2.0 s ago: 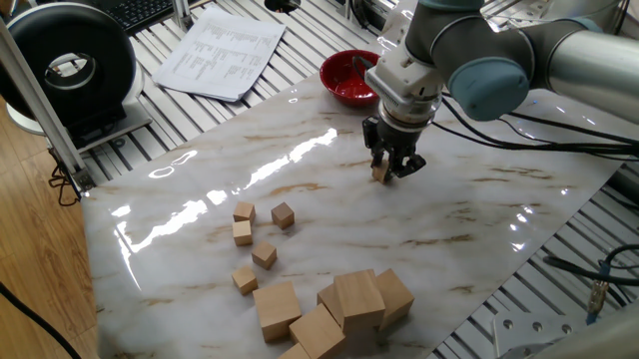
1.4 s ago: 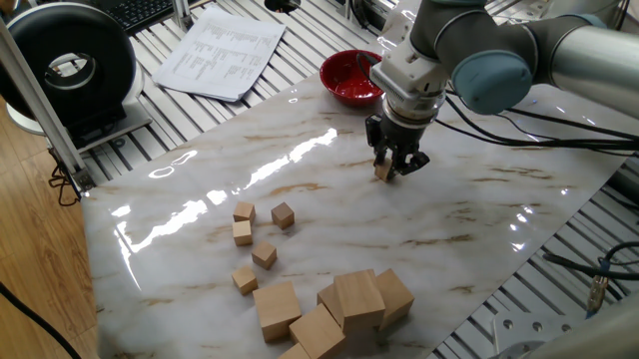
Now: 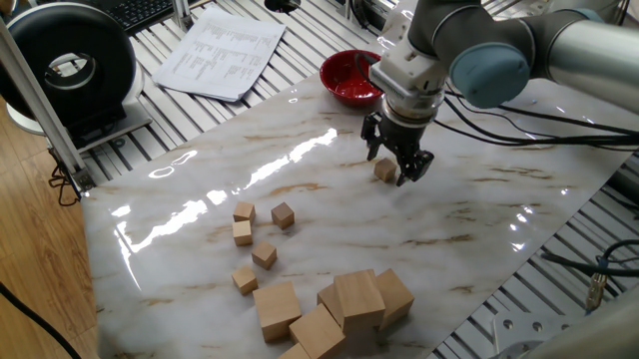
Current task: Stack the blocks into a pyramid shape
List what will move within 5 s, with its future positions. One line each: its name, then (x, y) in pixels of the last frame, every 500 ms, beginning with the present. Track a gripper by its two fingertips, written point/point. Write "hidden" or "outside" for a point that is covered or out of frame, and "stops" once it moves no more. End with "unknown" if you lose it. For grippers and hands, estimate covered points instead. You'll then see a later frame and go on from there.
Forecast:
gripper: (398, 183)/(372, 160) (393, 182)/(369, 159) (369, 181)/(351, 159) (338, 190)/(324, 166) (320, 204)/(309, 177) (315, 218)/(303, 191) (312, 225)/(301, 198) (313, 223)/(300, 197) (315, 223)/(302, 199) (323, 228)/(307, 206) (321, 234)/(304, 212)

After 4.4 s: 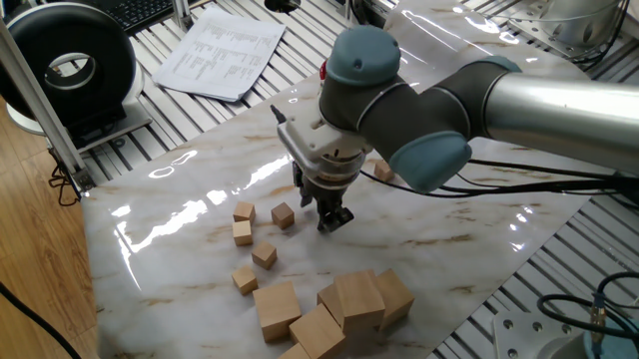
gripper: (322, 226)/(307, 204) (322, 232)/(305, 211) (314, 236)/(298, 213) (315, 233)/(298, 208) (314, 230)/(296, 203) (309, 231)/(293, 204) (323, 234)/(306, 208) (331, 239)/(314, 213) (338, 241)/(320, 214) (335, 238)/(318, 210) (331, 236)/(315, 207)

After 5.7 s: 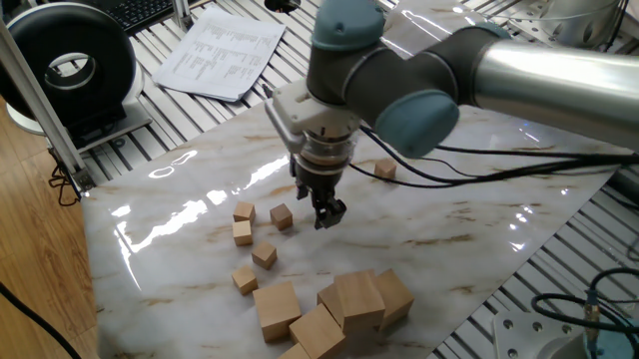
gripper: (321, 226)/(305, 200) (308, 222)/(292, 196) (305, 219)/(288, 194) (297, 223)/(281, 197) (289, 227)/(274, 200) (287, 230)/(272, 203) (287, 230)/(273, 205) (290, 230)/(275, 205) (289, 230)/(276, 207) (283, 226)/(276, 213) (282, 220)/(279, 213)

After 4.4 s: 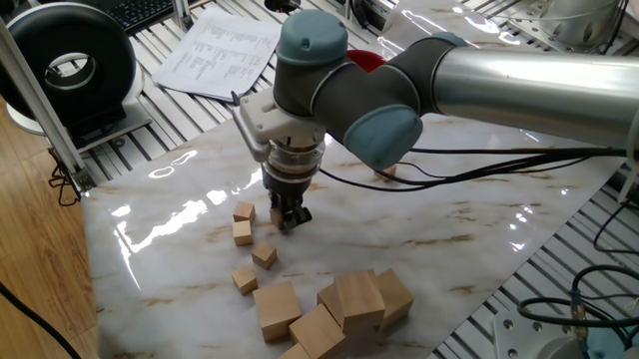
small darker wooden cube: (282, 216) (282, 215) (282, 214) (285, 212) (292, 207) (300, 201) (300, 197) (298, 191) (299, 186) stops
gripper: (285, 227)/(276, 211) (281, 220)/(279, 214) (281, 219)/(279, 213) (287, 217)/(284, 211) (294, 212)/(291, 206) (301, 206)/(298, 201) (300, 201)/(298, 197) (297, 195)/(296, 191) (297, 189)/(297, 188) stops

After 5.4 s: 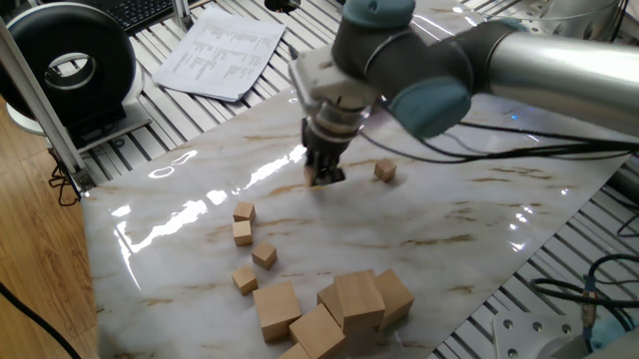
small darker wooden cube: (315, 175) (343, 166) (363, 166) (367, 170) (369, 174) (373, 172) (371, 174) stops
gripper: (313, 177)/(313, 177) (343, 170)/(343, 169) (365, 169)/(365, 169) (364, 173)/(364, 172) (368, 177)/(368, 177) (372, 176)/(371, 176) (371, 177)/(371, 177) (369, 178)/(368, 178) (372, 177)/(371, 177) (369, 178)/(369, 178) (367, 179)/(366, 178)

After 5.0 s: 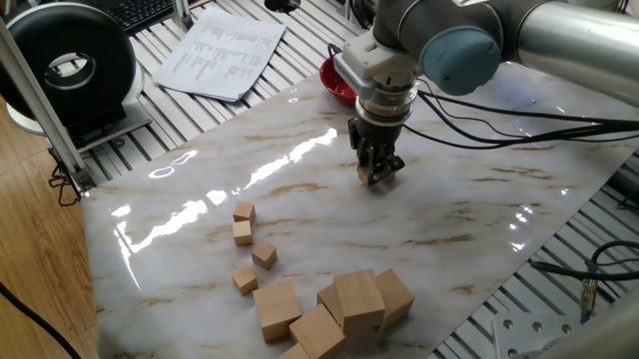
gripper: (367, 179)/(366, 178) (368, 178)/(368, 178) (370, 178)/(369, 178) (371, 178)/(370, 178) (370, 178)/(370, 178) (370, 178)/(369, 178) (369, 180)/(366, 175) (369, 180)/(364, 175) (374, 184)/(366, 174) (379, 187)/(365, 171) (380, 187)/(363, 170)

